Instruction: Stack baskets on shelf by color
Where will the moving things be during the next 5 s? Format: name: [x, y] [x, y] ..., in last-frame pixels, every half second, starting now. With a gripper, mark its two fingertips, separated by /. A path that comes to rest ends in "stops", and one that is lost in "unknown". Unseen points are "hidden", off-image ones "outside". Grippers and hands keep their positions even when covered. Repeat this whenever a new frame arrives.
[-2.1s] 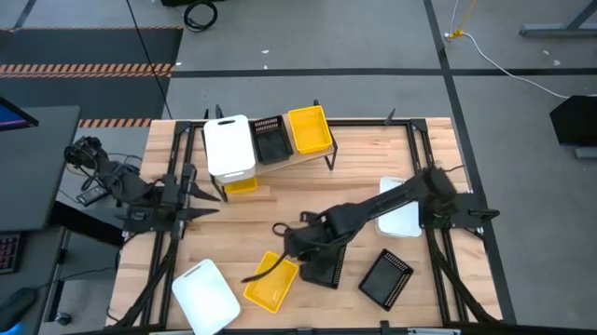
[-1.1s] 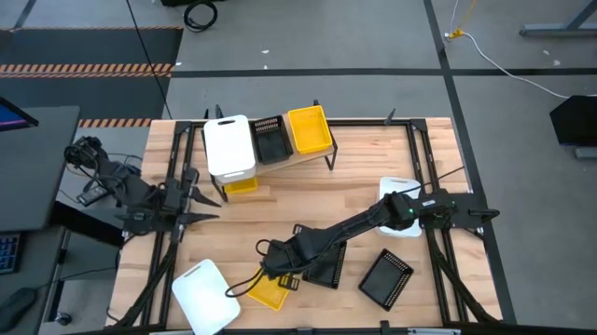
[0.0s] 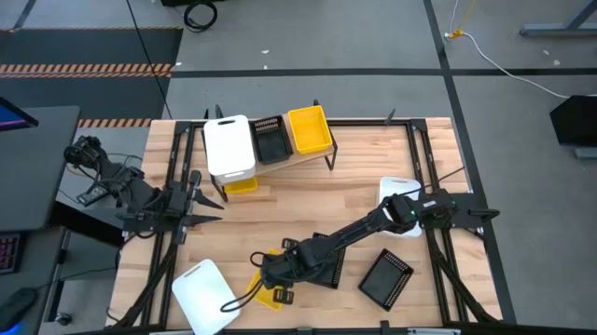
yellow basket: [271, 279] [278, 266] [286, 252] [290, 243] [291, 242] [291, 242] [293, 237] [298, 226] [304, 180] [307, 132] [308, 119]
robot's left gripper: [225, 210]/[222, 219] [224, 210]/[222, 219] [224, 210]/[222, 219] [226, 212]/[224, 221] [228, 213]/[226, 222] [228, 213]/[226, 222] [228, 213]/[226, 222] [228, 213]/[226, 222] [228, 213]/[226, 222] [236, 211]/[235, 221] [241, 214]/[240, 223]
robot's right gripper: [278, 278]/[280, 271] [297, 244]/[299, 238] [295, 232]/[296, 226] [284, 265]/[286, 258] [288, 270]/[292, 255] [289, 268]/[292, 256] [289, 259]/[290, 259] [297, 248]/[297, 248] [303, 206]/[303, 206] [308, 160]/[308, 160] [310, 144]/[310, 144]

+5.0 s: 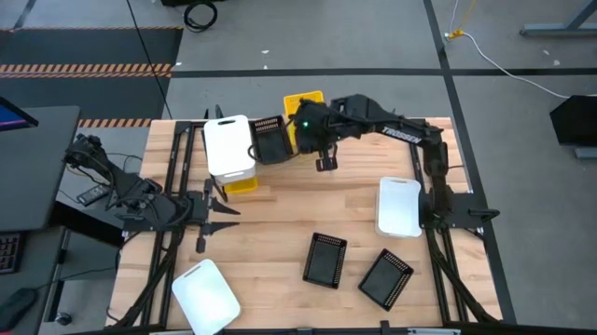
robot's left gripper: [241, 214]/[240, 223] [241, 209]/[240, 218] [238, 200]/[239, 210] stops
robot's right gripper: [310, 144]/[310, 144] [314, 146]/[314, 146] [313, 146]/[313, 145] [312, 145]/[312, 145] [311, 144]/[311, 139] [316, 145]/[316, 142] [315, 150]/[314, 147] [314, 147]/[314, 143] [309, 155]/[309, 152] [311, 183]/[311, 179] [329, 209]/[329, 198]

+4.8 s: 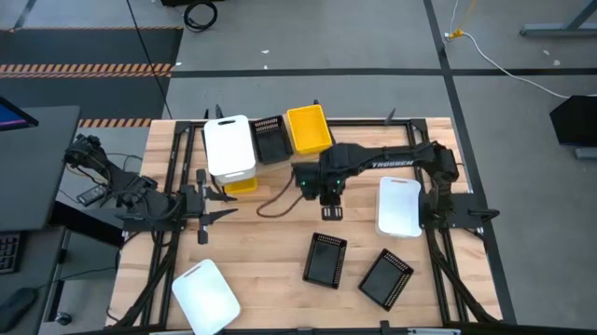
black perforated basket: [325, 261] [325, 261] [325, 261] [325, 261] [325, 262] [326, 262] [326, 262] [326, 232] stops
robot's right gripper: [327, 203]/[327, 196] [329, 218]/[330, 206] [330, 231]/[330, 219] [325, 241]/[326, 230] [323, 243]/[324, 231] [321, 242]/[321, 230] [329, 241]/[329, 230] [324, 214]/[325, 203] [313, 231]/[313, 218] [325, 257]/[326, 244] [327, 258]/[328, 245]

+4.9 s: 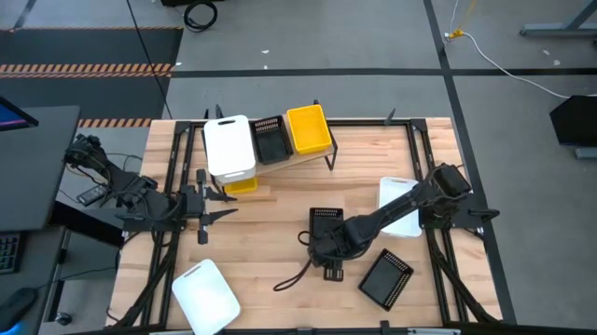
black perforated basket: [326, 232] [326, 225] [310, 223] [287, 192] [275, 154] [270, 130] [269, 128] [271, 129] [272, 131] [272, 136] [272, 138]
robot's right gripper: [326, 261]/[327, 248] [329, 250]/[329, 243] [314, 246]/[314, 245] [290, 216]/[290, 216] [280, 173]/[280, 173] [276, 154]/[276, 154] [276, 152]/[276, 152] [277, 153]/[277, 152] [276, 155]/[276, 155] stops

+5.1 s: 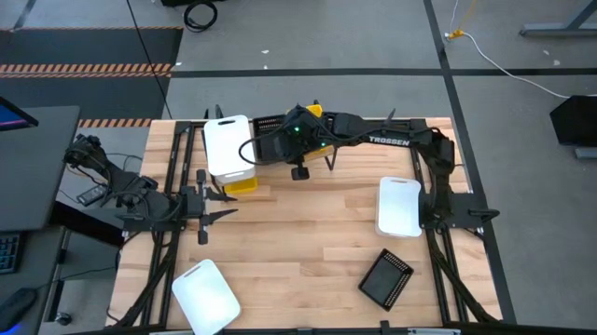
white basket: [206, 297] [206, 297] [206, 297] [206, 297] [206, 297] [206, 297] [206, 297] [205, 296] [202, 290] [213, 269] [226, 244]
robot's left gripper: [238, 200]/[238, 209] [238, 200]/[238, 209] [238, 201]/[238, 210] [249, 225]/[248, 234] [234, 260]/[236, 268] [237, 309]/[241, 316] [230, 317]/[234, 326] [227, 310]/[234, 324] [227, 309]/[228, 312] [227, 299]/[227, 299] [241, 278]/[241, 278]
robot's right gripper: [276, 160]/[276, 155] [294, 184]/[294, 179] [303, 209]/[303, 204] [320, 223]/[320, 219] [324, 217]/[323, 213] [318, 208]/[317, 204] stops

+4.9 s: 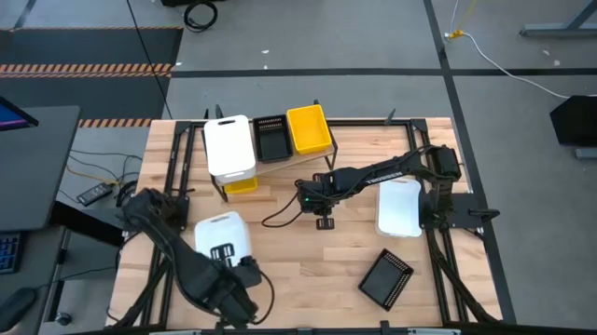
white basket: [224, 248] [237, 231] [235, 219] [237, 190] [237, 160] [232, 132] [230, 135] [226, 137] [222, 139] [223, 142] [227, 144]
robot's left gripper: [237, 282]/[237, 282] [247, 266]/[247, 266] [242, 252]/[242, 252] [239, 224]/[239, 224] [239, 191]/[239, 192] [241, 162]/[241, 162] [238, 163]/[239, 164] [236, 159]/[236, 159] [231, 165]/[231, 165] stops
robot's right gripper: [316, 209]/[316, 205] [317, 209]/[316, 205] [318, 220]/[318, 215] [318, 229]/[318, 225] [319, 237]/[318, 233] [317, 238]/[316, 234] [292, 236]/[292, 231] [297, 242]/[297, 237] stops

